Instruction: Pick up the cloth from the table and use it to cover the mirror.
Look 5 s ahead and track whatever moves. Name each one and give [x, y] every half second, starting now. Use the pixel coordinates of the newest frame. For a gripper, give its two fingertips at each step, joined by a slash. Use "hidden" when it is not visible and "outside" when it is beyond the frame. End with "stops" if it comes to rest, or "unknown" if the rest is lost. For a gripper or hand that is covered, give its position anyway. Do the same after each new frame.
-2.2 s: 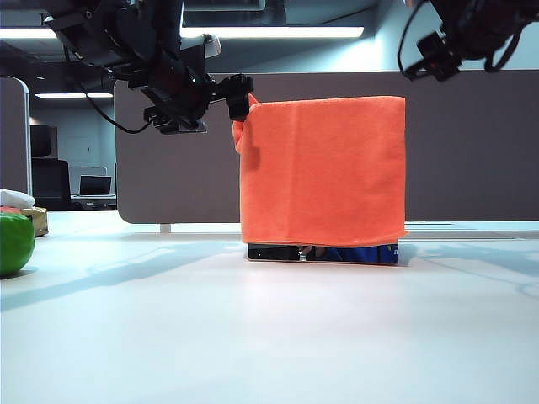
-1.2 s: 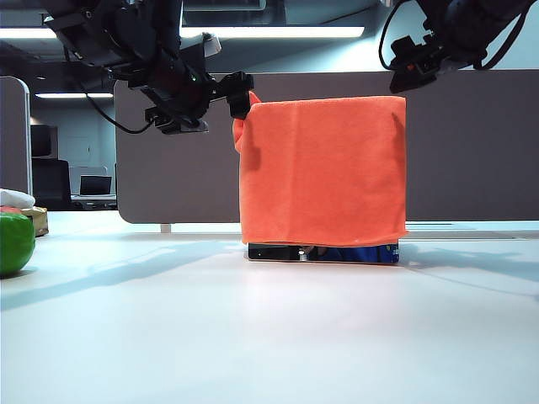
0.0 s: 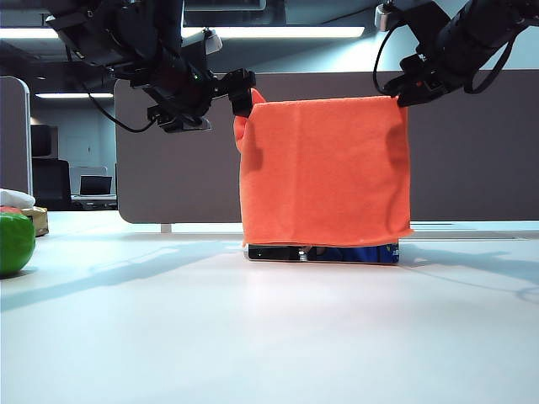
orange cloth: [324, 171] [325, 175] [326, 175] [328, 176] [334, 179] [338, 183] [347, 183] stops
robot's left gripper: [211, 123]/[251, 113] [200, 125]/[240, 112] [187, 126]/[227, 113] [177, 128]/[219, 117] [158, 126]/[200, 117] [147, 127]/[190, 118] [148, 129]/[191, 120] [153, 129]/[194, 121] [186, 120]/[224, 108] [186, 120]/[224, 108] [191, 75]/[200, 72]
robot's right gripper: [402, 103]/[404, 102] [414, 114]/[416, 113] [414, 115]/[416, 114] [415, 117]/[417, 116] [433, 124]/[435, 123] [429, 131]/[442, 125] [418, 132]/[459, 115] [410, 130]/[456, 112] [416, 133]/[462, 114] [451, 134]/[501, 106] [452, 62]/[510, 42]

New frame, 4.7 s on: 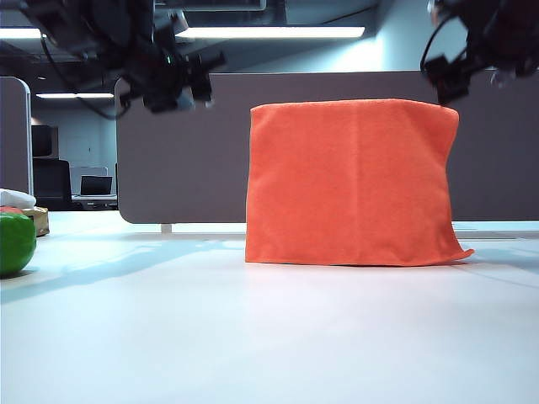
robot's left gripper: [195, 102]/[210, 97] [187, 68]/[191, 67] [176, 70]/[177, 70] [161, 51]/[162, 51] outside outside outside outside outside outside outside
robot's right gripper: [445, 103]/[500, 81] [460, 37]/[520, 16] outside outside outside outside outside outside outside outside outside

